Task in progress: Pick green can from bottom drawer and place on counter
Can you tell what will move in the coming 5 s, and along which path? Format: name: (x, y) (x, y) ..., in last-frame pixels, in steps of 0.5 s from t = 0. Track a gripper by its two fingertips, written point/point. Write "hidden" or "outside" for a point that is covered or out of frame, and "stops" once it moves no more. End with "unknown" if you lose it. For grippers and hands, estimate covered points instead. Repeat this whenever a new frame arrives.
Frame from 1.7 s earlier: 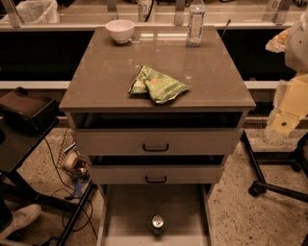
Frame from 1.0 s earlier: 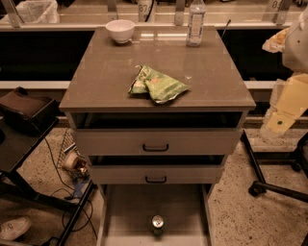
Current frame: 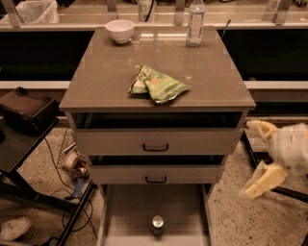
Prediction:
robot gripper: (247, 123)/(241, 195) (240, 145)/(235, 218) (235, 152)/(231, 226) (221, 161)/(213, 228) (205, 166)/(196, 226) (192, 172)/(183, 226) (187, 182)/(182, 233) (186, 188)/(181, 237) (180, 190)/(176, 236) (176, 194)/(171, 238) (170, 200)/(166, 244)

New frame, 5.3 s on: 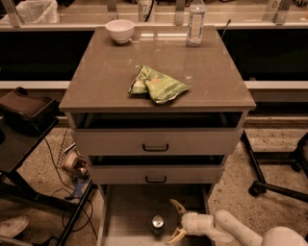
green can: (157, 225) (157, 225) (157, 225) (156, 226) (155, 227) (154, 227) (154, 227) (157, 217) (159, 208) (161, 201) (162, 200)
robot gripper: (170, 200)/(166, 244) (160, 202)/(158, 244) (150, 205)/(149, 241) (148, 210)/(147, 235) (147, 214)/(146, 232) (146, 216)/(145, 230) (146, 215)/(145, 230) (148, 204)/(146, 219) (150, 194)/(148, 209) (152, 186)/(149, 201) (154, 183)/(150, 199)

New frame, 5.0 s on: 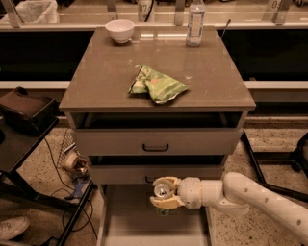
green can: (162, 200) (159, 187) (157, 165) (153, 143) (148, 120) (145, 110) (139, 79) (126, 55) (104, 47) (101, 47) (92, 44)
robot gripper: (154, 183)/(150, 199) (151, 169)/(147, 183) (150, 145)/(145, 158) (146, 122)/(141, 135) (140, 97)/(133, 111) (137, 86)/(130, 101) (129, 53)/(121, 68) (115, 29)/(107, 40) (95, 21)/(87, 30) (91, 21)/(82, 30) (81, 22)/(73, 31)

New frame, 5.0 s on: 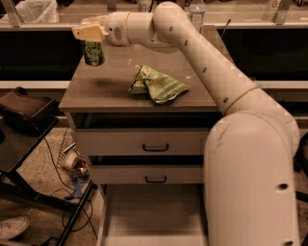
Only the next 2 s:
green can: (92, 44) (94, 56) (90, 67) stops
robot gripper: (81, 22)/(73, 31) (83, 35)/(74, 44) (80, 46)/(72, 55) stops

